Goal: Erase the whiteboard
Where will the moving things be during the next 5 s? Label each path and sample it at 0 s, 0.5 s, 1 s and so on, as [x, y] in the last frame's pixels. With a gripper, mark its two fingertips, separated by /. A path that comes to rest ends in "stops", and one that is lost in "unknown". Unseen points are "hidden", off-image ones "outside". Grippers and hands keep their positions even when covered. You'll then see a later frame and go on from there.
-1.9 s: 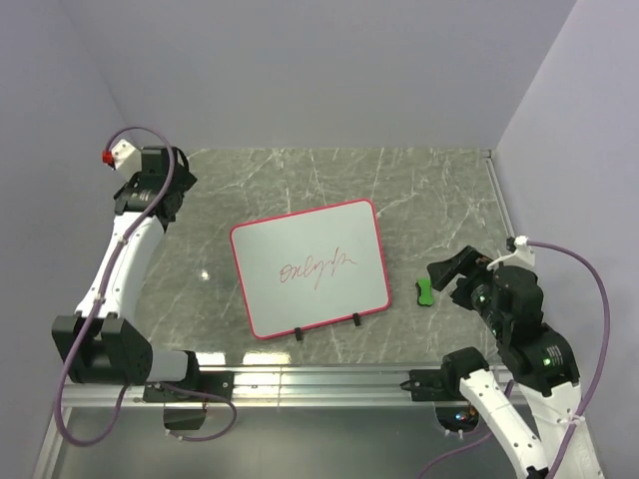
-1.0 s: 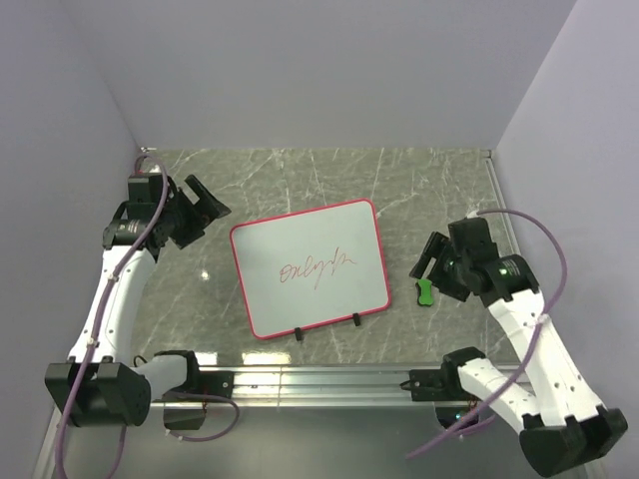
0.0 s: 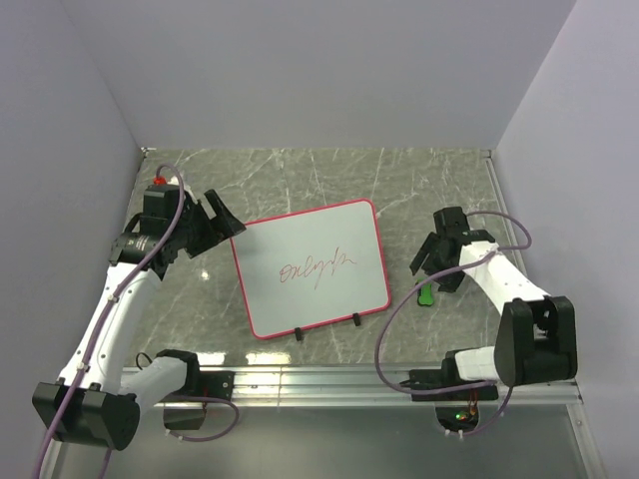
green eraser: [424, 292] [424, 292] [424, 292] [427, 285] [422, 257] [381, 259] [324, 262] [286, 273] [305, 276] [294, 300] [321, 289]
black wire easel stand: [323, 305] [323, 305] [323, 305] [323, 305] [323, 305] [326, 304] [336, 303] stops
robot's left gripper: [217, 241]/[243, 226] [213, 242]/[240, 227] [210, 242]/[238, 227] [213, 236]/[242, 222] [228, 239]/[249, 229] [253, 232]/[257, 231] [258, 236]/[259, 236] stops
robot's right gripper: [416, 273]/[439, 288] [414, 282]/[436, 294] [421, 290]/[428, 294] [422, 283]/[430, 287] [418, 250]/[426, 256] [375, 254]/[383, 257] [306, 257]/[315, 256] [278, 273]/[287, 272] [301, 273]/[310, 272] [288, 297]/[296, 294] [314, 287]/[323, 287]

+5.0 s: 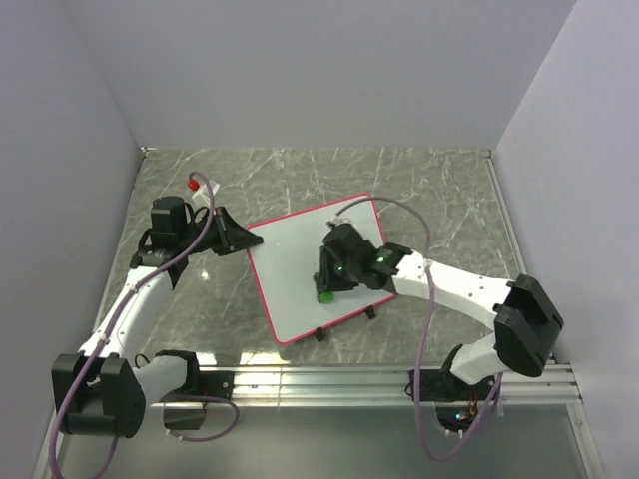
green eraser: [323, 288] [289, 282] [327, 282] [336, 287] [355, 293] [338, 276] [316, 255] [345, 269] [346, 269] [325, 257] [331, 258]
robot's right gripper: [319, 285]/[328, 285] [284, 280]/[292, 278] [325, 281]/[332, 283] [330, 285]/[338, 288] [356, 294]/[363, 298] [340, 280]/[349, 282] [310, 251]/[318, 253] [348, 270]/[356, 274] [330, 258]/[338, 261] [299, 243]/[307, 245] [338, 273]/[346, 275]

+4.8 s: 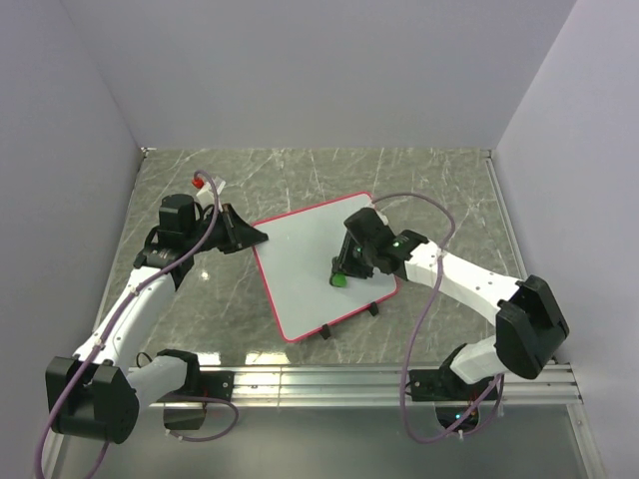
green eraser: [338, 272] [316, 229] [335, 237] [377, 278] [353, 247] [361, 250] [356, 241] [345, 231] [382, 265] [406, 288] [425, 307]
robot's right gripper: [335, 270]/[342, 272] [323, 245]/[331, 247] [323, 232]/[332, 235] [383, 286]/[390, 290] [344, 234]/[351, 239] [361, 249]/[367, 255] [362, 247]/[368, 254] [343, 227]/[348, 233] [384, 271]/[389, 277] [417, 288]/[435, 314] [408, 247]/[427, 273]

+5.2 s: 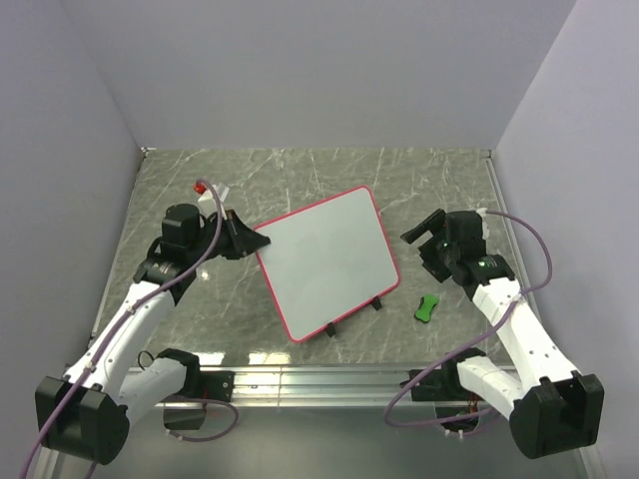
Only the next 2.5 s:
red-framed whiteboard: [327, 263] [328, 262] [331, 260] [329, 260] [320, 247] [294, 215]
black wire easel stand: [343, 298] [342, 298] [342, 298] [340, 298] [329, 280] [306, 245]
robot's left gripper: [264, 239]/[265, 239] [264, 241]/[266, 242] [265, 242]/[268, 243] [258, 245]/[263, 248] [233, 242]/[248, 248] [229, 244]/[243, 249]
robot's right gripper: [404, 236]/[424, 261] [404, 242]/[424, 267] [404, 248]/[425, 272] [405, 253]/[426, 277] stops

